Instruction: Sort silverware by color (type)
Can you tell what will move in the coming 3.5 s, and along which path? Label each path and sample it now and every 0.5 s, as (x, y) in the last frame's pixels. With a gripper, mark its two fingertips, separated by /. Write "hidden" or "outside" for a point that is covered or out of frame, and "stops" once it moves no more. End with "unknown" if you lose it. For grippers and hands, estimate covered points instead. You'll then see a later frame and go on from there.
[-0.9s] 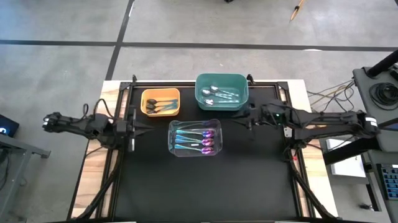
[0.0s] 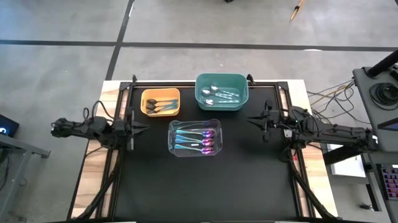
robot's left gripper: (151, 127)/(151, 127) (155, 132)/(155, 132) stops

